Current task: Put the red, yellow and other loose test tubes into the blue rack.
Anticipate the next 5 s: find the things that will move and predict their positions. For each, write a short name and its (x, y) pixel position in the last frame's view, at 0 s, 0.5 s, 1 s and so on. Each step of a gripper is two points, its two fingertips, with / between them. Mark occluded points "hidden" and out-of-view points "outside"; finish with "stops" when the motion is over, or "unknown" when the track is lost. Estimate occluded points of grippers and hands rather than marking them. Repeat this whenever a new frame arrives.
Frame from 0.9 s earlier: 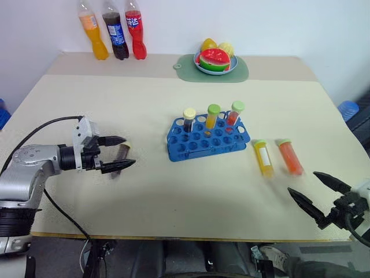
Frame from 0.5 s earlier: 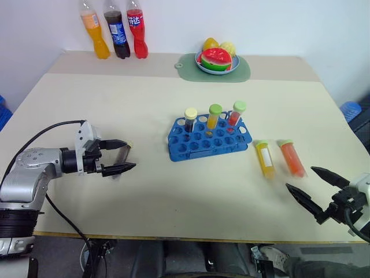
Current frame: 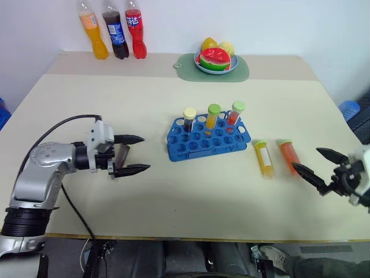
red test tube with green cap: (290, 157) (290, 157) (292, 154) (280, 135) (254, 123) (238, 120) (236, 121) (243, 123) (239, 131) stops
left gripper: (145, 140)/(151, 166) (168, 147)/(169, 181) (171, 152)/(172, 186) (171, 153)/(174, 186) (171, 150)/(174, 181) (169, 148)/(173, 178) (168, 146)/(172, 176) (170, 147)/(174, 177) (171, 149)/(175, 179) (172, 152)/(177, 182) (173, 154)/(179, 184)
right gripper: (291, 163)/(316, 148) (282, 149)/(287, 148) (282, 150)/(287, 147) (270, 131)/(279, 126) (245, 118)/(257, 114) (231, 115)/(244, 111) (226, 123)/(244, 116) (237, 127)/(261, 115) (232, 127)/(252, 117) (239, 139)/(254, 131) (247, 150)/(255, 145)

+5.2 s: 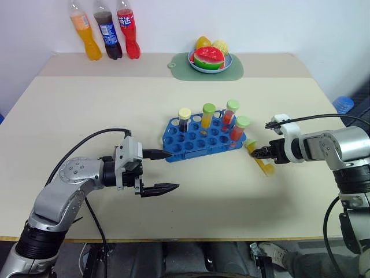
yellow test tube with green cap: (260, 158) (246, 150) (220, 133) (210, 125) (211, 128) (214, 133) (216, 136) stops
dark brown test tube with cream cap: hidden hidden hidden hidden hidden (116, 162) (116, 161) (120, 158) (131, 145) (159, 131) (190, 129)
left gripper: (173, 155)/(179, 185) (173, 151)/(179, 181) (168, 149)/(175, 177) (161, 149)/(170, 175) (148, 144)/(162, 163) (130, 135)/(149, 144) (121, 142)/(135, 143) (126, 148)/(129, 152) (137, 137)/(140, 139) (163, 123)/(168, 127) (191, 121)/(198, 128)
right gripper: (250, 155)/(256, 151) (238, 152)/(246, 145) (213, 134)/(225, 126) (202, 123)/(214, 117) (208, 137)/(221, 126) (219, 162)/(233, 141) (218, 170)/(229, 142) (212, 171)/(223, 140) (214, 166)/(225, 138) (223, 167)/(237, 144) (241, 176)/(260, 160)

